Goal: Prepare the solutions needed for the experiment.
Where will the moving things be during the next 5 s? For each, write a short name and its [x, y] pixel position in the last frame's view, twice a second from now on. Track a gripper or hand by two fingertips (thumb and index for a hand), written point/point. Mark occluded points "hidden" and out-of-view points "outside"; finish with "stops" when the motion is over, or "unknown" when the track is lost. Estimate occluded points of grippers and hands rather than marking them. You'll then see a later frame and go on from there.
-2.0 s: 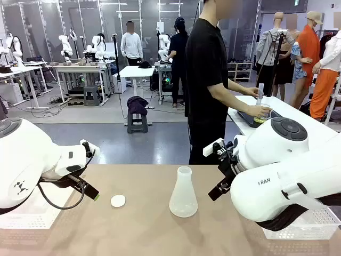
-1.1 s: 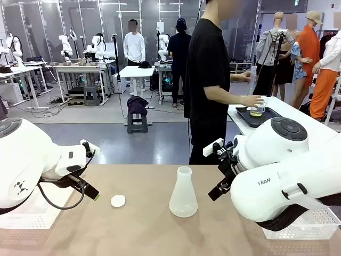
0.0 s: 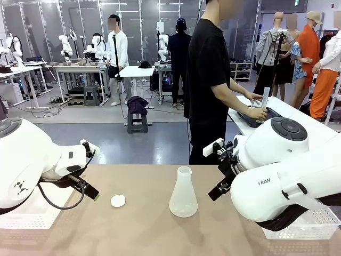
clear graduated cylinder: [264, 105] [264, 106] [264, 106] [264, 106] [264, 106] [264, 106] hidden [256, 100] [227, 98] [198, 101] [169, 105]
clear plastic beaker with handle: [257, 107] [257, 107] [257, 107] [257, 107] hidden hidden hidden [258, 102] [247, 102] [226, 104] [196, 109]
hand on the left: [264, 109]/[267, 113] [265, 109]/[268, 112] [264, 109]/[268, 112] [264, 109]/[267, 113] [263, 110]/[267, 113] [263, 110]/[267, 114] [262, 110]/[265, 115] [251, 107]/[254, 112] [228, 105]/[228, 109] [200, 107]/[201, 114] [173, 110]/[172, 120]
hand on the right: [256, 99]/[264, 98] [253, 101]/[259, 99] [251, 101]/[256, 100] [250, 101]/[255, 101] [250, 101]/[255, 101] [249, 102]/[254, 102] [248, 104]/[253, 102] [247, 98]/[252, 97] [239, 97]/[245, 95] [224, 95]/[231, 97] [201, 97]/[206, 101]
robot's left gripper: [96, 197]/[79, 186] [96, 197]/[79, 186] [101, 192]/[84, 180] [97, 170]/[80, 163] [92, 167]/[75, 160] [93, 167]/[76, 160] [95, 148]/[83, 160] [74, 107]/[76, 137] [70, 111]/[79, 142] [70, 116]/[78, 146] [70, 116]/[78, 146]
robot's right gripper: [230, 184]/[212, 197] [230, 184]/[212, 197] [229, 177]/[210, 188] [242, 151]/[221, 158] [252, 148]/[230, 155] [247, 148]/[225, 154] [237, 149]/[217, 141] [234, 148]/[219, 125] [227, 147]/[220, 117] [227, 149]/[220, 119] [229, 149]/[222, 119]

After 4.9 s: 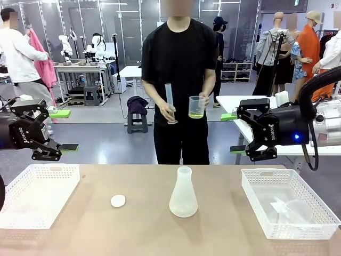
clear graduated cylinder: [170, 104] [162, 111] [154, 118] [145, 125] [134, 132] [130, 132] [130, 133] [131, 133] [135, 134] [141, 135] [140, 135]
clear plastic beaker with handle: [197, 107] [195, 116] [193, 124] [189, 131] [182, 135] [180, 135] [178, 134] [179, 136] [183, 138] [187, 143] [185, 142]
hand on the left: [175, 109]/[174, 118] [167, 117]/[164, 127] [159, 124]/[155, 136] [151, 133]/[147, 145] [141, 140]/[136, 152] [137, 140]/[134, 151] [137, 140]/[134, 153] [138, 141]/[134, 153] [142, 142]/[139, 155] [148, 144]/[144, 156] [147, 144]/[143, 157]
hand on the right: [201, 96]/[207, 100] [200, 103]/[205, 107] [199, 110]/[203, 115] [196, 115]/[200, 121] [187, 118]/[192, 123] [183, 117]/[189, 122] [182, 116]/[188, 121] [182, 117]/[188, 122] [188, 119]/[193, 124] [193, 124]/[199, 129] [192, 123]/[197, 128]
robot's right gripper: [228, 149]/[221, 119] [246, 154]/[235, 127] [289, 170]/[270, 159] [310, 171]/[291, 169] [310, 171]/[292, 169] [313, 165]/[308, 177] [308, 168]/[313, 185] [308, 168]/[313, 184] [314, 174]/[321, 193] [308, 179]/[313, 202] [304, 186]/[308, 208]

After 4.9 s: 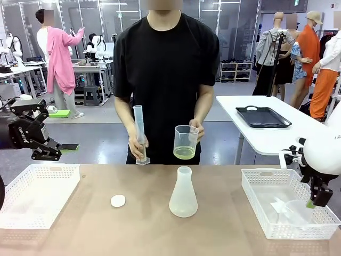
clear plastic funnel: [294, 212] [294, 212] [293, 213] [293, 213] [293, 211] [293, 206] [294, 196] [296, 172] [284, 151] [282, 151] [248, 149]
clear plastic beaker with handle: [186, 142] [182, 141] [180, 141] stops
hand on the right: [192, 123]/[198, 129] [189, 123]/[194, 128] [186, 122]/[191, 127] [185, 122]/[191, 126] stops
robot's right gripper: [305, 184]/[310, 207] [300, 190]/[305, 212] [294, 194]/[297, 214] [293, 196]/[294, 210] [294, 196]/[295, 201] [295, 194]/[295, 195] [296, 187]/[296, 188] [296, 166]/[296, 166] [284, 146]/[284, 147] [283, 145]/[283, 146] [252, 146]/[252, 147]

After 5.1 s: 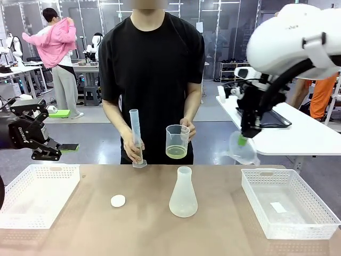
clear plastic funnel: [241, 149] [224, 140] [216, 138] [216, 139] [209, 140] [202, 142] [200, 145] [197, 149] [192, 152] [192, 157] [192, 160]
robot's right gripper: [243, 145]/[243, 145] [224, 138]/[224, 138] [216, 134]/[216, 135] [215, 136]/[216, 136] [208, 136]/[208, 136] [200, 139]/[200, 139] [199, 143]/[200, 143] [196, 146]/[196, 146] [190, 149]/[191, 149] [190, 154]/[190, 155] [190, 158]/[190, 158]

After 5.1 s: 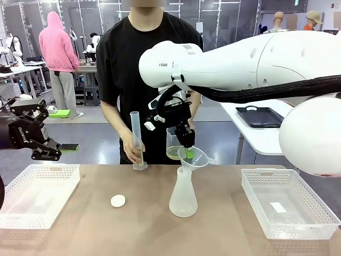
clear graduated cylinder: [137, 141] [138, 140] [138, 140] [137, 141] [137, 142] [137, 142] [136, 142] [136, 141] [138, 141] [139, 146] [139, 149]
clear plastic beaker with handle: [177, 142] [178, 142] [178, 142] [180, 142] [180, 142] [180, 142] [181, 141] [190, 137] [203, 132] [208, 136] [210, 137]
hand on the left: [144, 149]/[141, 161] [145, 149]/[142, 161] [145, 144]/[142, 161] [143, 145]/[141, 158] [143, 145]/[142, 158] [143, 145]/[142, 157] [142, 145]/[141, 156] [140, 140]/[138, 153] [139, 133]/[135, 150] [144, 139]/[135, 154] [147, 142]/[135, 155]
hand on the right: [184, 123]/[190, 129] [184, 123]/[190, 129] [185, 123]/[191, 129] [186, 123]/[192, 129] [186, 123]/[192, 129] [186, 123]/[192, 129] [186, 122]/[192, 127] [195, 117]/[201, 121] [206, 109]/[213, 113] [208, 112]/[214, 116] [206, 116]/[213, 119]
robot's right gripper: [190, 158]/[191, 158] [186, 153]/[191, 156] [181, 142]/[185, 146] [183, 137]/[187, 141] [182, 139]/[186, 144] [182, 139]/[186, 143] [195, 126]/[197, 132] [231, 140]/[226, 145] [234, 144]/[227, 149] [247, 148]/[235, 148] [278, 153]/[265, 142]

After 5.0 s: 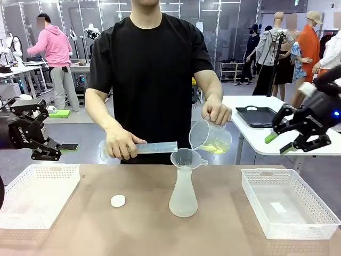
clear graduated cylinder: [139, 149] [139, 148] [138, 148] [138, 148] [138, 147] [138, 145] [139, 142] [141, 139] stops
clear plastic beaker with handle: [210, 137] [210, 138] [210, 137] [211, 136] [211, 135] [211, 135] [210, 134] [205, 134] [203, 135] [204, 130] [206, 122]
hand on the left: [147, 142]/[135, 155] [148, 142]/[136, 155] [148, 142]/[135, 155] [148, 142]/[135, 154] [148, 141]/[134, 152] [148, 140]/[134, 151] [149, 138]/[134, 148] [152, 135]/[137, 143] [153, 135]/[137, 142] [149, 133]/[140, 145] [144, 131]/[143, 149]
hand on the right: [206, 116]/[213, 119] [204, 118]/[210, 122] [200, 119]/[206, 122] [199, 118]/[205, 121] [198, 118]/[204, 120] [195, 118]/[202, 119] [191, 118]/[198, 118] [186, 122]/[192, 121] [184, 123]/[190, 122] [189, 114]/[195, 115] [197, 101]/[204, 103]
robot's right gripper: [278, 153]/[265, 142] [282, 147]/[275, 132] [263, 145]/[259, 130] [256, 147]/[254, 132] stops

